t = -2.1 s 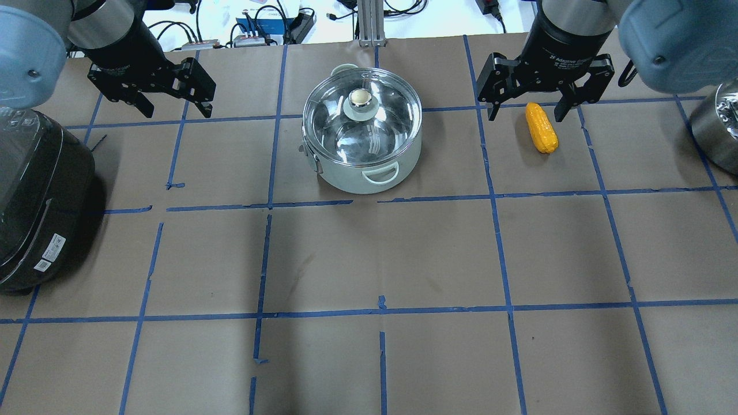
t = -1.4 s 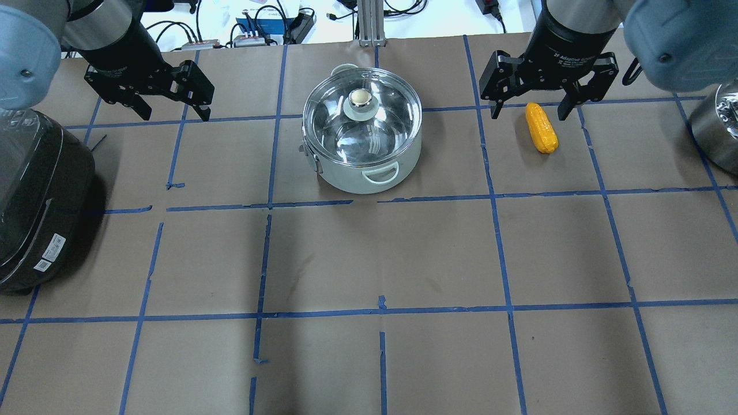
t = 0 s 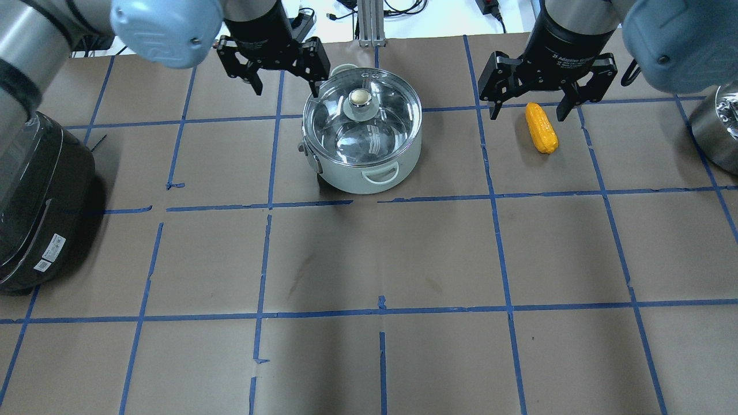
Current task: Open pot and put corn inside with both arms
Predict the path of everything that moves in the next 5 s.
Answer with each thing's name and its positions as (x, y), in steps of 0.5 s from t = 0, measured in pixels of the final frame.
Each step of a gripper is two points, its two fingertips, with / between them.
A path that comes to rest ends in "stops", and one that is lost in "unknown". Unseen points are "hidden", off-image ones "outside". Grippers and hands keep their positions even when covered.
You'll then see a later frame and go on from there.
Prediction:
glass pot lid: (362, 114) (362, 114) (362, 114) (362, 114) (362, 114) (365, 115) (361, 110) (342, 102) (269, 99) (196, 95) (199, 114)
robot's left gripper: (259, 92)/(311, 94) (314, 79)/(361, 81) (331, 88)/(375, 88) (343, 95)/(386, 94) (345, 103)/(388, 102) (347, 104)/(385, 104) (352, 104)/(376, 104) (332, 88)/(358, 89) (264, 69)/(291, 71) (171, 79)/(196, 80) (183, 112)/(204, 113)
robot's right gripper: (495, 114)/(556, 115) (495, 114)/(556, 116) (494, 114)/(555, 116) (494, 115)/(555, 116) (494, 115)/(556, 116) (495, 115)/(556, 117) (494, 112)/(556, 112) (508, 114)/(569, 113) (544, 77)/(599, 75) (537, 96)/(579, 93) (524, 124)/(561, 121)

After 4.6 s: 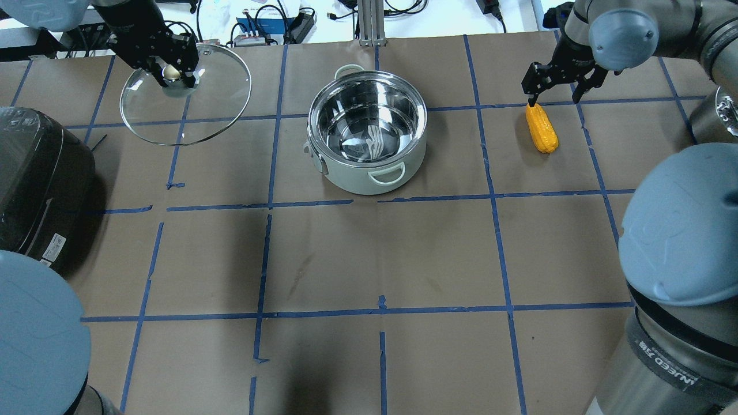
glass pot lid: (186, 95) (201, 117) (217, 139) (221, 147) stops
yellow corn cob: (541, 128) (541, 128) (541, 128) (524, 96) (469, 103) (407, 117) (364, 130) stops
robot's left gripper: (167, 83)/(191, 84) (186, 115)/(207, 116) (199, 132)/(219, 132) (204, 138)/(224, 138) (184, 125)/(221, 126) (151, 123)/(197, 125) (160, 130)/(210, 135) (170, 136)/(222, 143) (169, 130)/(221, 137) (166, 127)/(219, 134) (162, 125)/(216, 130)
robot's right gripper: (534, 101)/(575, 98) (524, 126)/(560, 123) (532, 129)/(550, 128) (519, 95)/(537, 93) (421, 89)/(441, 86) (362, 113)/(382, 111) (356, 129)/(374, 127) (350, 128)/(385, 123) (388, 94)/(436, 87) (459, 114)/(517, 107) (478, 117)/(538, 113)

